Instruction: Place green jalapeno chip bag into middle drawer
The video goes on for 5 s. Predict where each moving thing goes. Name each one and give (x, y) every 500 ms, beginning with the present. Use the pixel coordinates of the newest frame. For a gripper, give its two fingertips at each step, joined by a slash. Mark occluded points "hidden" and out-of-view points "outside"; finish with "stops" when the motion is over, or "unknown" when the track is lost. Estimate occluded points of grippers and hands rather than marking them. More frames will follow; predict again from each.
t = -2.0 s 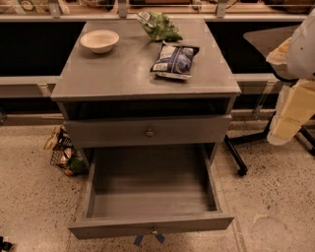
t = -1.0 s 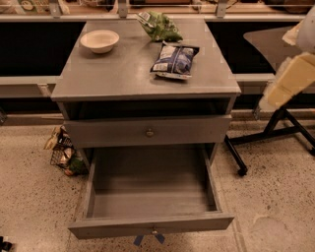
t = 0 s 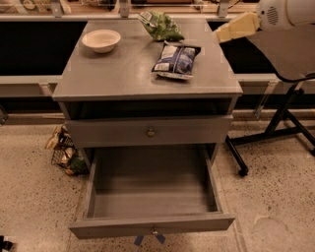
robot gripper with yellow fingers: (214, 38)/(258, 6) (196, 24)/(233, 1) (184, 18)/(218, 0) (176, 25)/(210, 3) (168, 32)/(201, 5) (161, 37)/(195, 6) (154, 34)/(190, 4) (150, 36)/(188, 3) (148, 40)/(185, 4) (147, 40)/(182, 4) (146, 39)/(180, 3)

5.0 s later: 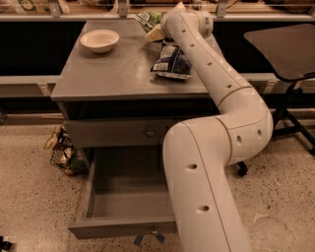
green jalapeno chip bag: (159, 27) (160, 26) (161, 26) (159, 26) (158, 23) (161, 14) (162, 10) (158, 11) (155, 12) (151, 14) (139, 14)
robot gripper with yellow fingers: (146, 39)/(180, 3) (150, 36)/(169, 12) (155, 32)/(160, 23) (155, 31)/(159, 24) (155, 27)/(159, 20) (157, 15)/(161, 9) (158, 8)/(163, 2) (157, 9)/(162, 3) (155, 11)/(161, 4) (151, 13)/(157, 5) (141, 12)/(146, 5)

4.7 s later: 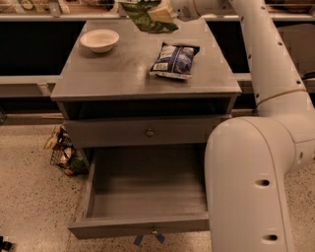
green jalapeno chip bag: (147, 15) (135, 14) (123, 22) (111, 33) (106, 45) (104, 49) (100, 62) (99, 88) (112, 125) (127, 153) (131, 158)
robot gripper with yellow fingers: (148, 13)/(154, 6) (137, 11)/(143, 4) (126, 20)/(133, 12) (116, 34)/(124, 24) (112, 46)/(121, 36) (111, 49)/(120, 39) (107, 62)/(118, 50) (105, 88)/(117, 77) (116, 126)/(127, 116) (130, 156)/(140, 147) (133, 163)/(143, 155)

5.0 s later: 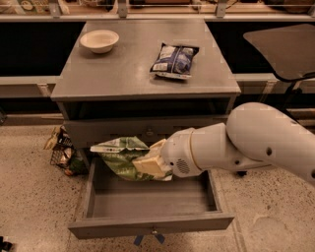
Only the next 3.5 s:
green jalapeno chip bag: (131, 158) (142, 163) (145, 168) (144, 173) (141, 175) (139, 175) (140, 187) (143, 199)
robot gripper with yellow fingers: (133, 163)/(143, 155) (145, 167)/(154, 159) (149, 173)/(157, 165) (148, 178)/(155, 171) (146, 180)/(153, 172) (143, 180)/(149, 172) (141, 187)/(157, 165) (143, 195)/(167, 160)

